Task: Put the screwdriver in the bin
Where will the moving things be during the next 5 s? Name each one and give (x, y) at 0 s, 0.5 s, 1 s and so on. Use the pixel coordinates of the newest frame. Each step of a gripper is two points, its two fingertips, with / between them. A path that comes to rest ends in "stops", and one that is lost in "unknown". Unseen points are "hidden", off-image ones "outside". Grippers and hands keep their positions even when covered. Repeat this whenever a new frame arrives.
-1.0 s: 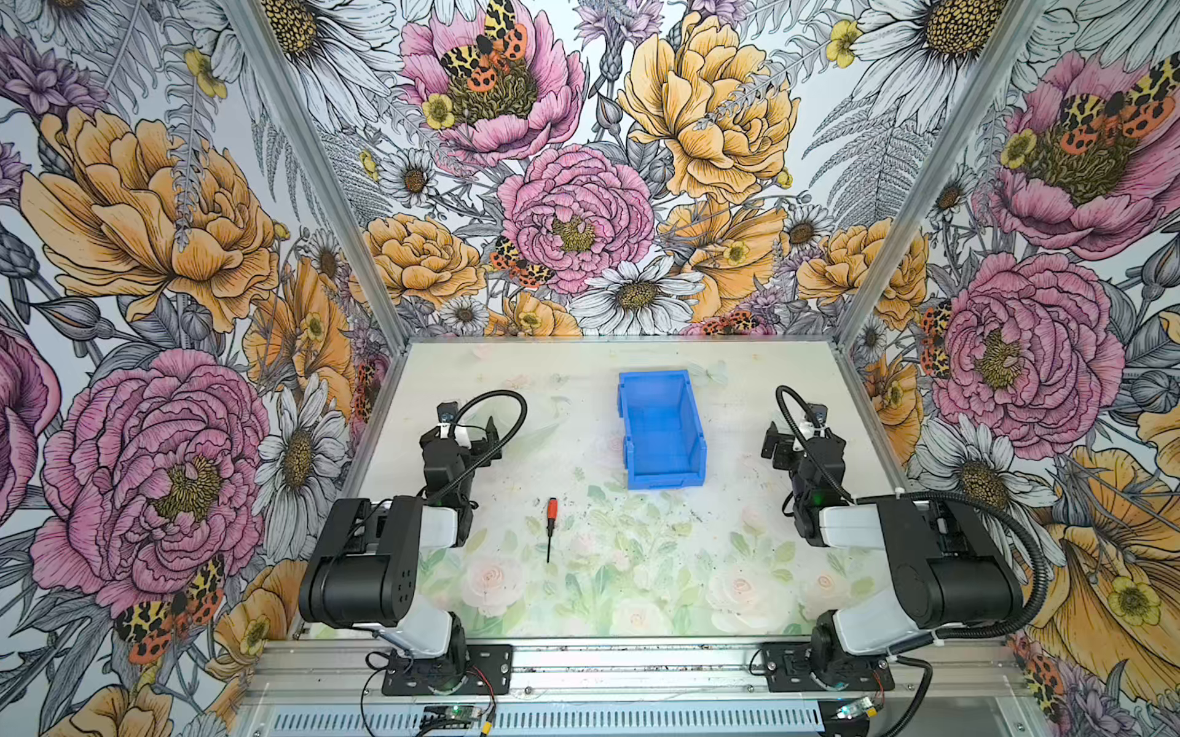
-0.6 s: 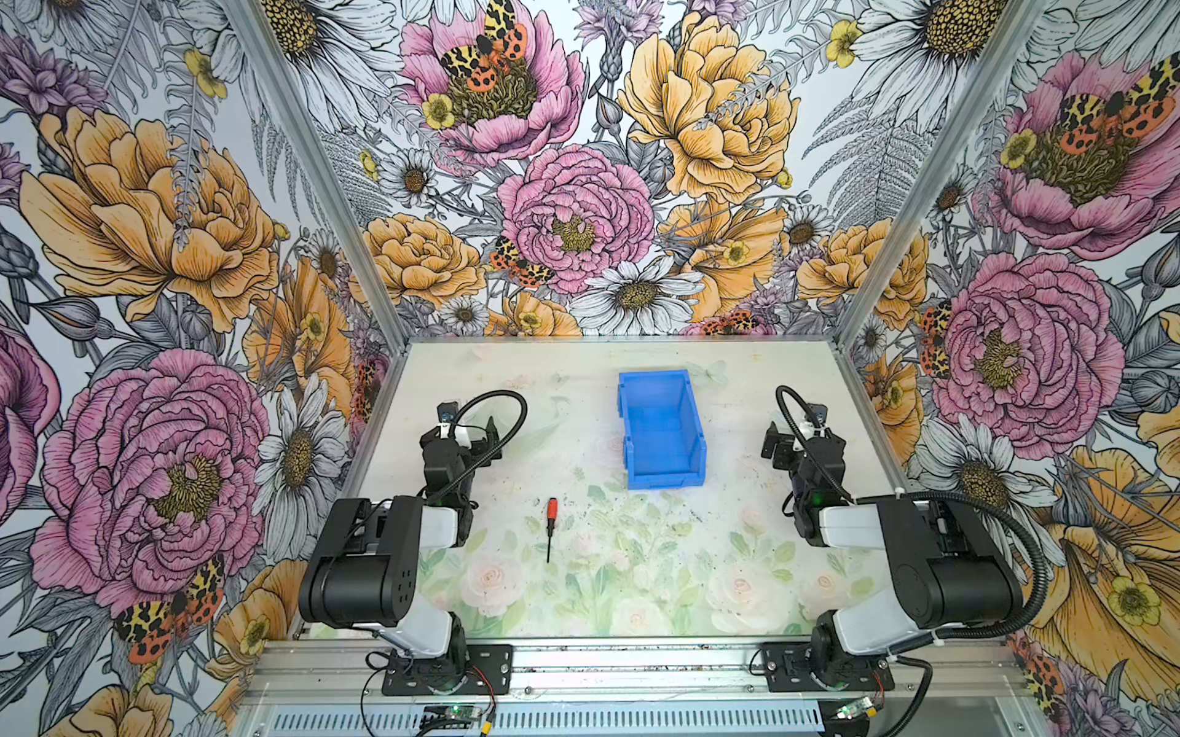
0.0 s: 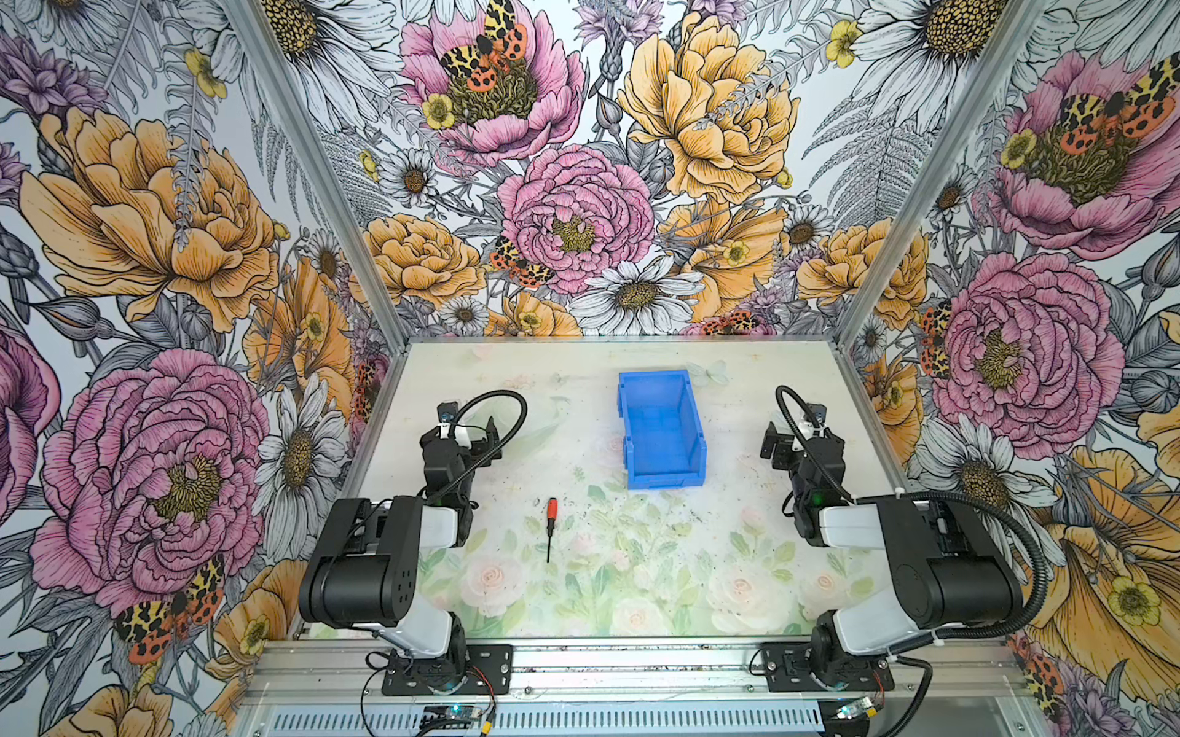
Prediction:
red-handled screwdriver: (551, 525) (551, 525) (551, 525) (551, 525) (552, 525) (559, 520) (591, 485) (644, 448) (660, 437) (656, 445) (655, 448)
left gripper: (442, 422)/(490, 418) (431, 411)/(481, 404) (461, 435)/(529, 426) (515, 483)/(562, 474) (536, 507)/(565, 502) (552, 502)/(564, 500) (584, 469)/(597, 467) (637, 435)/(650, 433) (654, 424)/(665, 424) (651, 434)/(664, 432) (649, 440)/(662, 439)
right gripper: (771, 424)/(813, 426) (773, 405)/(817, 411) (708, 426)/(743, 429) (668, 453)/(701, 453) (672, 453)/(703, 451) (681, 453)/(713, 451) (703, 449)/(734, 449) (717, 444)/(750, 445) (723, 447)/(756, 449) stops

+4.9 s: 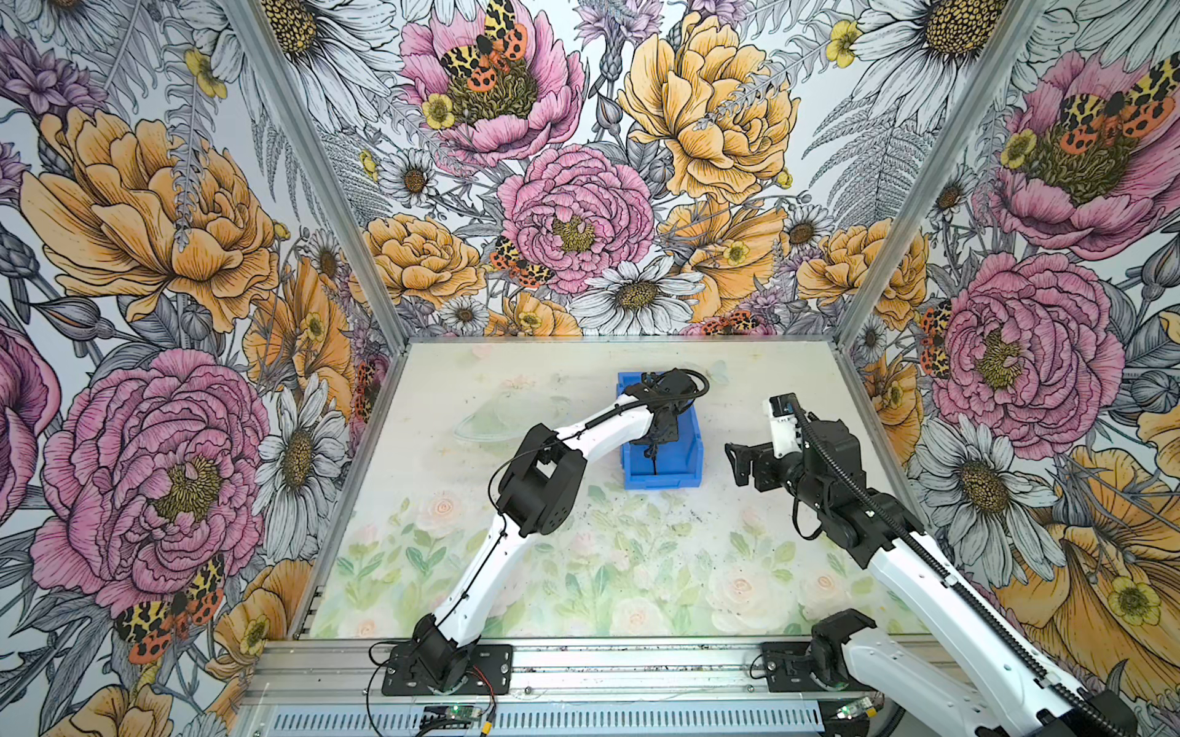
left gripper: (649, 440)/(662, 439) (647, 440)/(666, 439) (655, 439)/(686, 437) (625, 442)/(669, 446) (544, 434)/(596, 440) (482, 436)/(538, 439) (434, 443)/(490, 441) (430, 442)/(481, 435) (431, 434)/(479, 427) (433, 428)/(481, 422) (437, 424)/(485, 418)
right gripper: (726, 446)/(758, 448) (730, 444)/(761, 446) (743, 439)/(774, 444) (748, 437)/(777, 441) (758, 427)/(791, 432) (768, 434)/(806, 439) (773, 446)/(817, 450) (768, 438)/(812, 440) (767, 425)/(811, 426) stops

